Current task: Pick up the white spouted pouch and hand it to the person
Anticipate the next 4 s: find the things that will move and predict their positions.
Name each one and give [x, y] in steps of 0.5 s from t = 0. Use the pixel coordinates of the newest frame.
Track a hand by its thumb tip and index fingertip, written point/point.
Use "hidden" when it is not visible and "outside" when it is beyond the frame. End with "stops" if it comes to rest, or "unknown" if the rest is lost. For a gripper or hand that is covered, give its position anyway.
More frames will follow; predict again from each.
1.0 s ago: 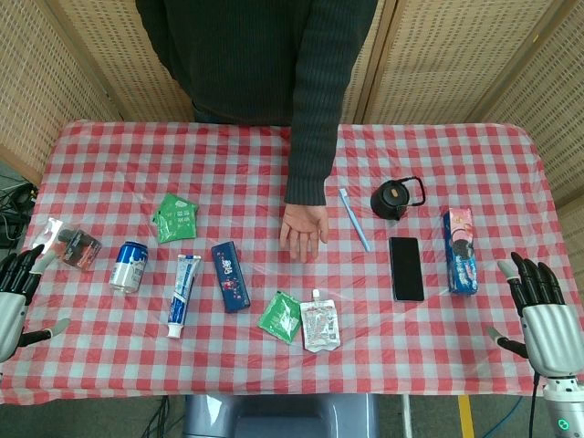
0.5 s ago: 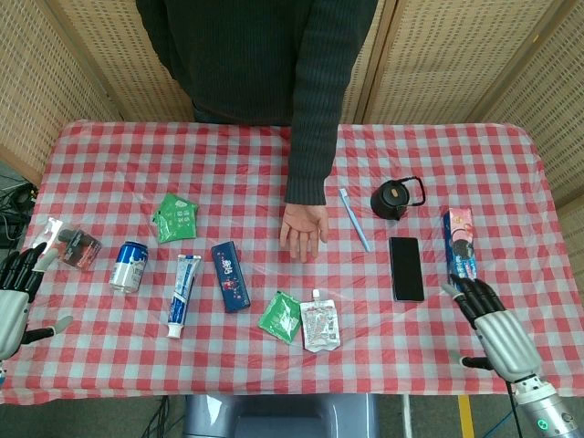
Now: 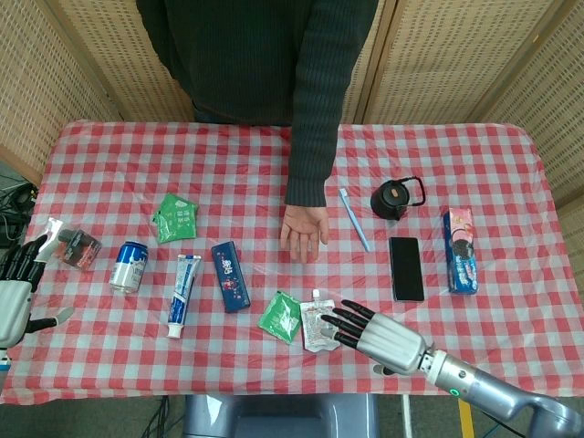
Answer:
white spouted pouch: [320, 324] [320, 324] [320, 324] [319, 324] [316, 323] [304, 283] [316, 245] [316, 240] [317, 239]
left robot hand: [73, 308]/[57, 241] [68, 304]/[49, 235] stops
right robot hand: [374, 369]/[321, 331] [326, 345]/[284, 320] [315, 343]/[282, 324] [307, 338]/[289, 327] [305, 333]/[291, 323] [291, 286]/[278, 275] [301, 228]/[284, 206] [340, 227]/[309, 165] [390, 233]/[361, 162]

